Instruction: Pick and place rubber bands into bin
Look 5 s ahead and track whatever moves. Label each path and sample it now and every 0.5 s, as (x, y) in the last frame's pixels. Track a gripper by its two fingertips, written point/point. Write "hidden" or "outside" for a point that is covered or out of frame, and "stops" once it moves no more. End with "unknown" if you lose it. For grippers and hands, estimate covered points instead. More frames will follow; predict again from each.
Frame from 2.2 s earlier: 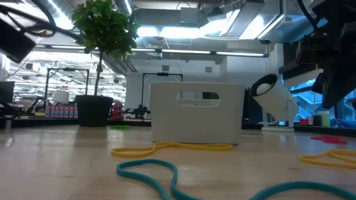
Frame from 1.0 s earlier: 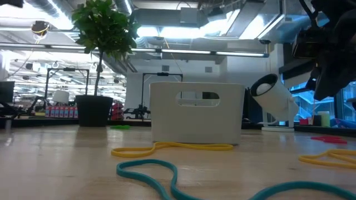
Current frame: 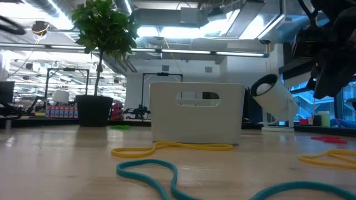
pink rubber band: hidden hidden hidden (160, 40) (182, 75) (195, 110) hidden hidden hidden hidden hidden
robot's left gripper: outside outside outside (156, 26)/(156, 26) (199, 78)/(199, 78) (193, 112)/(195, 111) (189, 79)/(195, 73) (148, 66)/(148, 66) (104, 71)/(104, 71) (87, 74)/(87, 74) (85, 74)/(85, 74)
robot's right gripper: (317, 95)/(316, 97) (315, 93)/(314, 94) (313, 92)/(312, 93) (305, 83)/(304, 84) (303, 82)/(302, 83) (299, 83)/(299, 85) (298, 83)/(298, 84) (288, 69)/(288, 69) (309, 86)/(309, 86) (332, 142)/(339, 143) outside

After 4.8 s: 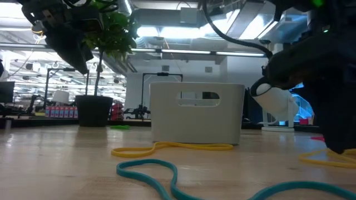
yellow rubber band: (333, 158) (333, 116) (267, 72) (205, 81) (197, 111) hidden hidden hidden hidden hidden hidden
robot's left gripper: (85, 74)/(85, 74) (85, 74)/(85, 74) (85, 74)/(85, 74) (86, 73)/(86, 73) (82, 71)/(81, 71) (82, 71)/(82, 71) (86, 73)/(86, 73) (103, 89)/(103, 84) (130, 103)/(130, 104) (123, 120)/(117, 124) (116, 132)/(115, 133)
robot's right gripper: (346, 166)/outside outside (273, 17)/(273, 17) (197, 49)/(197, 49) (194, 95)/(196, 95) (189, 91)/(202, 92) (207, 72)/(220, 73) (259, 61)/(260, 61) (296, 85)/(296, 85) (306, 96)/(306, 96) (306, 95)/(306, 95)

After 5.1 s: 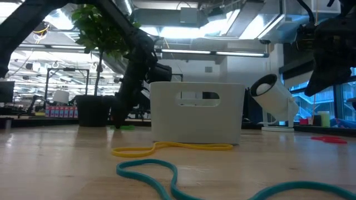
green rubber band: (123, 127) (137, 98) (183, 76) hidden hidden hidden hidden hidden hidden hidden hidden
red rubber band: (329, 139) (329, 139) (329, 139) (329, 139) (329, 139) (329, 139) (330, 139) (330, 139) (319, 128) (257, 68) (212, 85)
robot's left gripper: (115, 132)/(115, 132) (129, 103)/(129, 103) (179, 76)/(179, 76) (181, 101)/(181, 101) (176, 78)/(177, 77) (131, 72)/(131, 72) (119, 83)/(119, 83) (121, 82)/(121, 82) (116, 75)/(116, 75) (92, 71)/(92, 71) (85, 69)/(85, 69)
robot's right gripper: (306, 95)/(306, 95) (305, 94)/(306, 95) (298, 92)/(298, 92) (292, 88)/(292, 89) (292, 88)/(292, 88) (295, 97)/(299, 100) (305, 124)/(323, 126) (315, 146)/(328, 146) (320, 133)/(320, 133) (256, 63)/(256, 63) (190, 72)/(190, 72)

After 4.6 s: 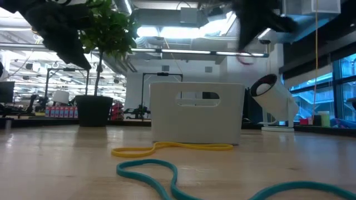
red rubber band: (245, 56) (203, 92) hidden hidden hidden hidden hidden hidden hidden hidden hidden
yellow rubber band: (170, 148) (170, 148) (170, 148) (170, 148) (170, 148) (170, 148) (170, 148) (170, 147) (172, 132) (189, 77) (198, 70)
robot's left gripper: (90, 69)/(90, 69) (85, 69)/(85, 69) (80, 67)/(79, 67) (79, 67)/(79, 67) (85, 59)/(85, 58) (89, 46)/(89, 46) (123, 72)/(121, 70) (129, 146)/(130, 150) (113, 162)/(113, 162) (155, 35)/(155, 35) (201, 29)/(201, 29)
robot's right gripper: (241, 55)/(241, 55) (181, 84)/(181, 84) (170, 101)/(177, 102) (183, 64)/(192, 67) (244, 51)/(245, 51) (314, 67)/(314, 67) (353, 87)/(353, 87) outside outside outside (345, 77)/(345, 77)

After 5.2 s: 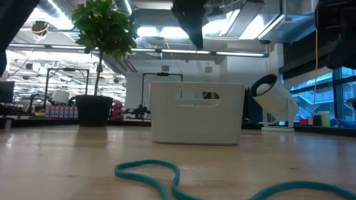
yellow rubber band: (200, 81) (199, 101) hidden hidden hidden hidden hidden hidden hidden hidden hidden
green rubber band: hidden hidden hidden hidden hidden hidden hidden hidden (290, 33) (197, 92) hidden
robot's left gripper: (200, 48)/(200, 48) (198, 95)/(198, 95) (199, 118)/(199, 118) (197, 76)/(201, 72) (205, 46)/(205, 45) (211, 51)/(211, 51) (175, 55)/(175, 55) (120, 35)/(120, 35) (91, 71)/(90, 71) (89, 71)/(89, 71) (88, 71)/(87, 70)
robot's right gripper: (332, 66)/(332, 67) (310, 46)/(310, 48) (311, 44)/(311, 46) (327, 51)/(327, 53) outside outside outside outside (275, 26)/(275, 26) (195, 87)/(196, 87) (187, 98)/(196, 99)

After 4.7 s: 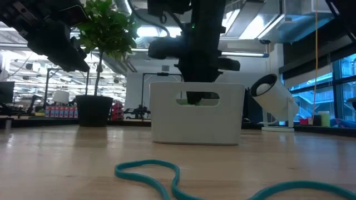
teal rubber band: (222, 185) (222, 185) (222, 185) (222, 185) (221, 184) (204, 173) (174, 39) (181, 86) hidden hidden hidden
robot's left gripper: (87, 71)/(87, 71) (87, 69)/(84, 67) (110, 48)/(105, 45) (160, 51)/(152, 45) (165, 163)/(147, 177) (149, 167)/(149, 167) outside (186, 57)/(186, 57) (193, 97)/(193, 96) (187, 90)/(184, 89) (153, 48)/(152, 46)
robot's right gripper: (190, 104)/(194, 104) (189, 69)/(202, 73) (266, 26)/(270, 36) outside outside outside outside (345, 54)/(343, 61) (280, 61)/(285, 67) (269, 60)/(275, 66) (328, 57)/(329, 58)

